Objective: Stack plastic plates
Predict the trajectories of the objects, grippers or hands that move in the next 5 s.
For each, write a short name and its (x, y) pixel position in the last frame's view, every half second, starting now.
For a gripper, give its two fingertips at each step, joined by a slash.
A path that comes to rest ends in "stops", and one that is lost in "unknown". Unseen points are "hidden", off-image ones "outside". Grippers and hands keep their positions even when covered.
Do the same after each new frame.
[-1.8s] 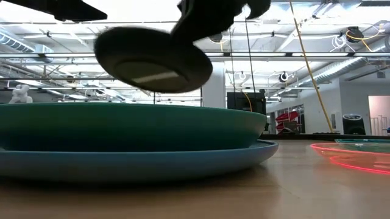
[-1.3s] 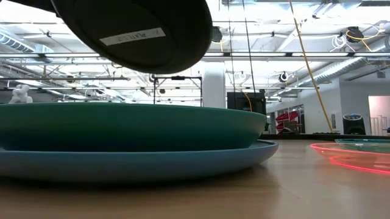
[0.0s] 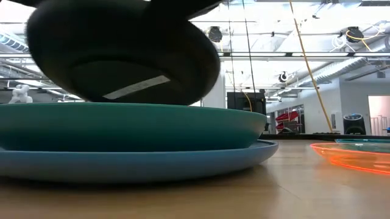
black plate: (123, 51) (137, 64) (140, 66) (144, 69) (152, 74) (156, 111) stops
robot's left gripper: (109, 13)/(108, 13) (108, 14)/(108, 14) (108, 14)/(108, 14) (108, 14)/(108, 14) (108, 14)/(108, 14) (108, 14)/(108, 14) (108, 14)/(107, 14) (108, 15)/(107, 15) (108, 16)/(107, 15) (110, 7)/(109, 5) (122, 32)/(123, 30)
robot's right gripper: (143, 28)/(143, 29) (160, 43)/(159, 44) (159, 42)/(159, 44) (150, 37)/(150, 38) (146, 43)/(147, 46) (143, 37)/(149, 54) (144, 57)/(153, 68) (189, 60)/(190, 68) (216, 54)/(212, 57) (229, 67)/(227, 69) (220, 56)/(220, 56)

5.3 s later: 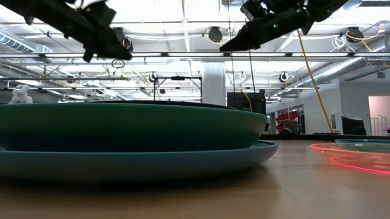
robot's left gripper: (132, 58)/(133, 57) (124, 103)/(126, 102) (112, 120)/(114, 120) (114, 124)/(116, 124) (118, 124)/(120, 124) (119, 124)/(121, 124) (115, 126)/(116, 125) (109, 126)/(111, 126) (107, 127)/(109, 127) (106, 113)/(108, 113) (112, 117)/(113, 117)
robot's right gripper: (221, 49)/(221, 49) (226, 59)/(227, 60) (230, 65)/(230, 65) (231, 67)/(231, 68) (231, 67)/(231, 67) (231, 67)/(231, 67) (231, 67)/(231, 67) (231, 67)/(231, 67) (231, 67)/(231, 68) (231, 67)/(231, 68) (233, 69)/(233, 70)

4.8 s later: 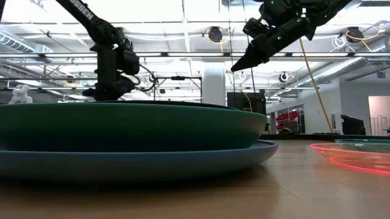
robot's left gripper: (107, 117)/(109, 117) (109, 115)/(111, 115) (109, 116)/(111, 116) (112, 116)/(113, 116) (110, 116)/(112, 116) (105, 117)/(113, 116) (114, 133)/(121, 132) (110, 136)/(117, 137) (113, 140)/(117, 140) (118, 134)/(118, 134) (123, 116)/(123, 116)

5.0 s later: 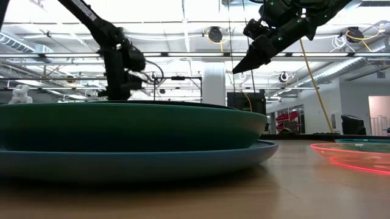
translucent lime green plate: hidden (149, 97) (162, 66) (153, 38) (154, 82) (155, 100) (155, 101) hidden hidden hidden hidden
robot's left gripper: (123, 116)/(123, 116) (134, 89)/(134, 89) (145, 61)/(145, 61) (137, 42)/(137, 42) (139, 77)/(139, 77) (137, 96)/(137, 96) (136, 97)/(137, 95) (136, 97)/(137, 95) (142, 99)/(141, 97) (135, 93)/(134, 93) (143, 79)/(141, 79)
robot's right gripper: (234, 71)/(234, 72) (234, 71)/(234, 72) (235, 72)/(235, 74) (236, 73)/(236, 75) (236, 74)/(237, 76) (237, 74)/(237, 76) (237, 74)/(237, 76) (237, 74)/(237, 76) (237, 75)/(238, 77) (236, 73)/(236, 77) (240, 70)/(243, 78)

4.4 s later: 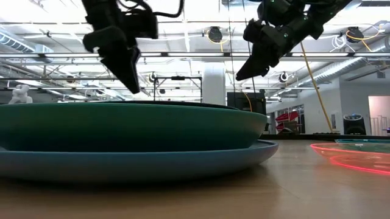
translucent turquoise plate: (375, 147) (375, 147) (375, 147) (375, 147) (375, 147) (375, 147) (380, 147) (382, 145) (371, 137) (318, 118) (241, 94)
robot's left gripper: (138, 92)/(136, 92) (138, 87)/(136, 88) (149, 36)/(148, 35) (125, 31)/(125, 30) (118, 32)/(117, 31) stops
robot's right gripper: (237, 74)/(237, 78) (238, 70)/(240, 77) (268, 87)/(273, 95) (316, 87)/(326, 92) (340, 117)/(352, 118) (338, 122)/(350, 122) (340, 141)/(350, 139) (339, 157)/(348, 154) (341, 157)/(345, 156) (313, 133)/(313, 133) (244, 85)/(244, 85)

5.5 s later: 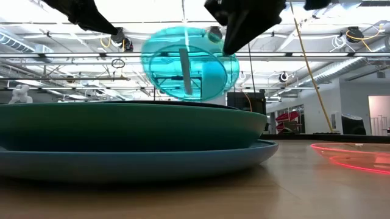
translucent turquoise plate: (190, 64) (183, 82) (171, 79) hidden hidden hidden hidden hidden hidden hidden hidden
robot's left gripper: (117, 33)/(117, 32) (118, 32)/(117, 31) (117, 33)/(117, 32) (117, 33)/(117, 32) (117, 33)/(117, 32) (117, 33)/(117, 32) (117, 33)/(117, 32) (114, 40)/(114, 38) (108, 65)/(108, 64) (79, 86)/(77, 83) (35, 101)/(30, 99)
robot's right gripper: (226, 53)/(226, 53) (234, 78)/(234, 78) (227, 80)/(227, 80) (223, 90)/(220, 89) (214, 84)/(208, 82) (219, 86)/(202, 80) (218, 75)/(211, 70) (245, 81)/(241, 79) (242, 81)/(239, 80) (243, 91)/(240, 90) (226, 66)/(223, 65)

